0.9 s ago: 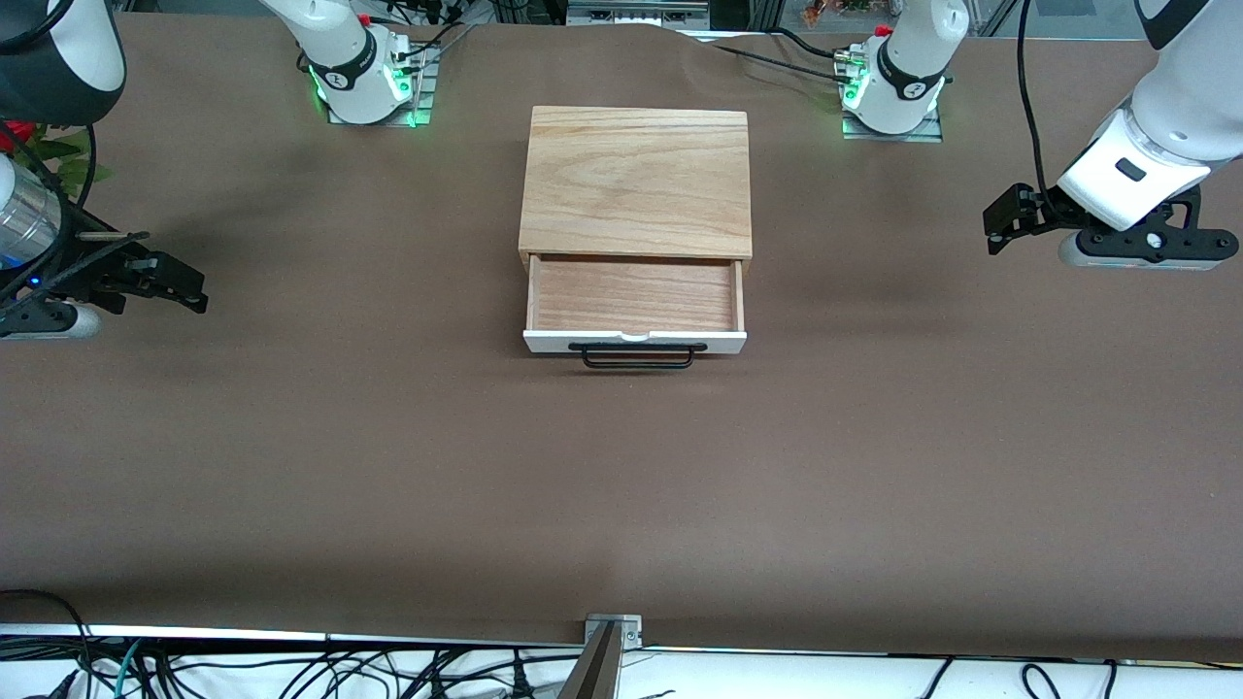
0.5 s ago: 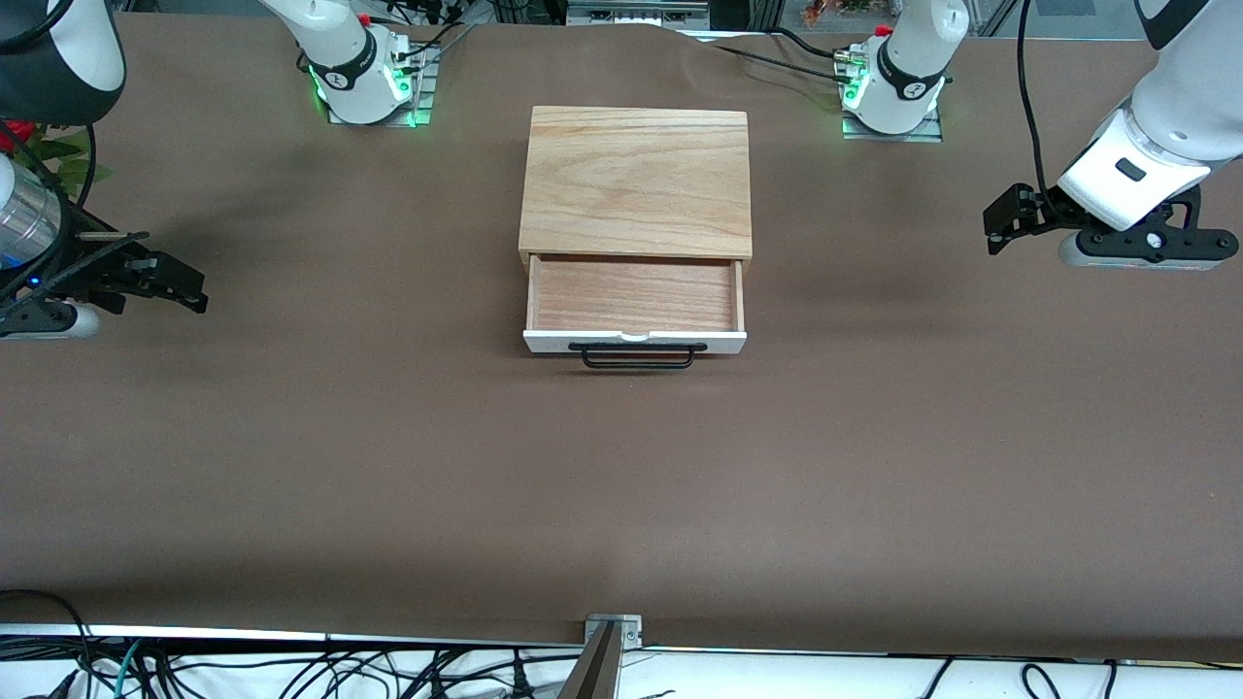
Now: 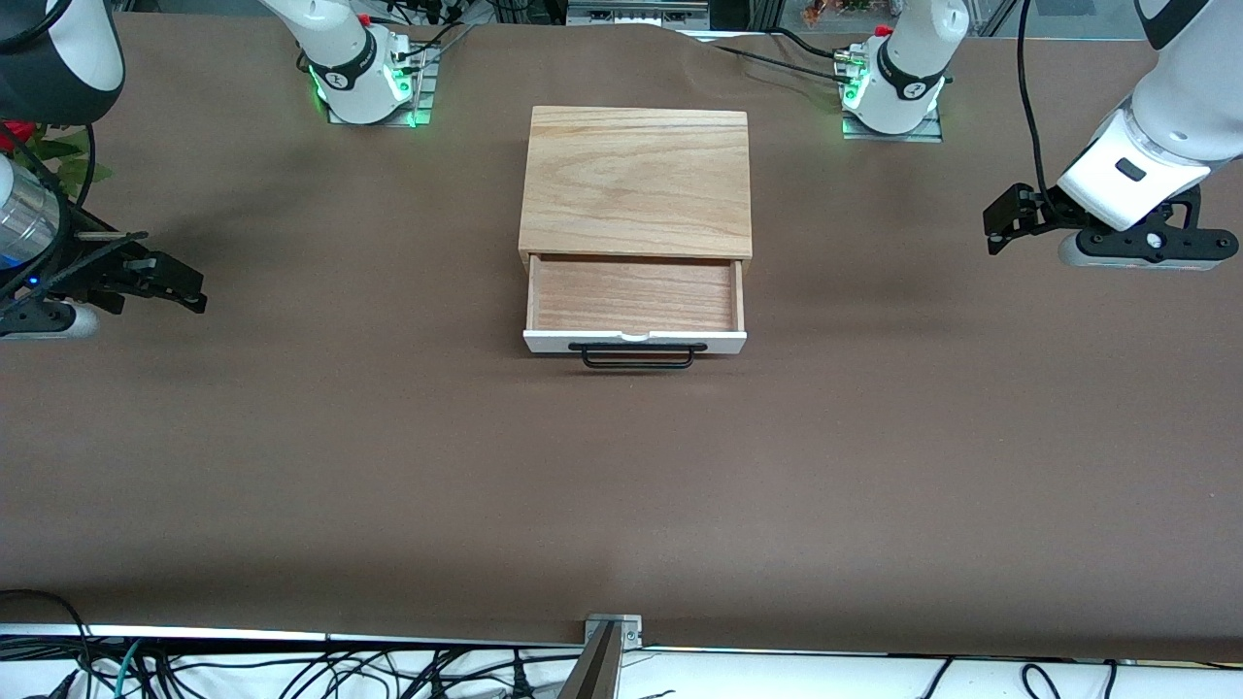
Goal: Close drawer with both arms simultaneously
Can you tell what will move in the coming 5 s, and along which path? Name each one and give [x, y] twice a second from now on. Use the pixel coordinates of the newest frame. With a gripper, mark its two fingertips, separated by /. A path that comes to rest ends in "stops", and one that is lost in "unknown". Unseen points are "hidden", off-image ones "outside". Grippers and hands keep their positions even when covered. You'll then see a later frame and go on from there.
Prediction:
robot's left gripper: [992, 247]/[1072, 250] [992, 247]/[1072, 250] [992, 247]/[1072, 250] [992, 247]/[1072, 250] [992, 247]/[1072, 250] [980, 251]/[1058, 254] [862, 291]/[924, 302] [723, 333]/[776, 346] [673, 358]/[722, 370] [668, 349]/[717, 361] [669, 337]/[718, 348]
robot's right gripper: [125, 307]/[200, 307] [125, 307]/[200, 307] [125, 307]/[200, 307] [125, 307]/[200, 307] [134, 314]/[207, 313] [213, 347]/[282, 339] [342, 397]/[404, 383] [450, 411]/[505, 394] [498, 397]/[549, 381] [547, 374]/[596, 359] [552, 360]/[601, 344]

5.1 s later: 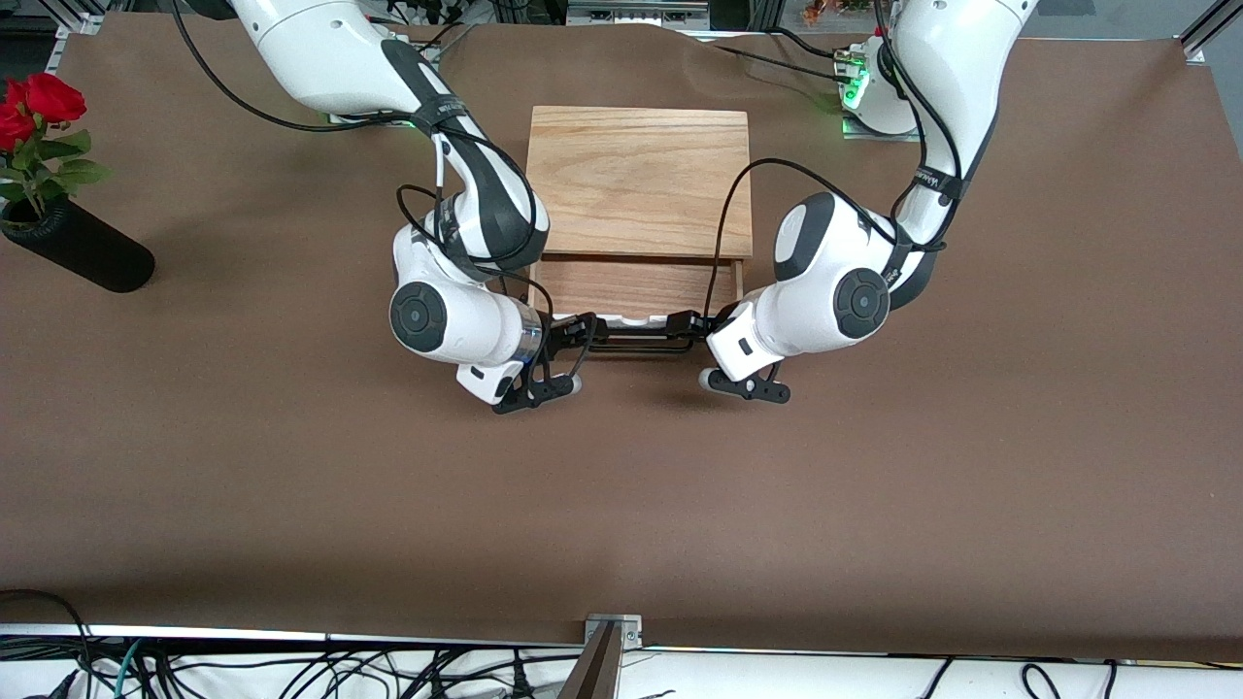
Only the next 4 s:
white-front wooden drawer: [635, 268] [635, 246] [635, 225] [635, 212] stops
robot's left gripper: [669, 331]/[718, 343] [671, 309]/[720, 321] [680, 284]/[728, 297] [689, 267]/[737, 281] [694, 268]/[742, 283] [724, 289]/[776, 304] [828, 330]/[893, 344] [987, 328]/[1065, 332] [1002, 286]/[1083, 290]
robot's right gripper: [552, 353]/[601, 337] [549, 331]/[597, 314] [551, 307]/[598, 289] [553, 289]/[599, 271] [557, 290]/[603, 271] [520, 343]/[572, 324] [379, 387]/[434, 379] [251, 406]/[318, 403] [103, 342]/[176, 350]

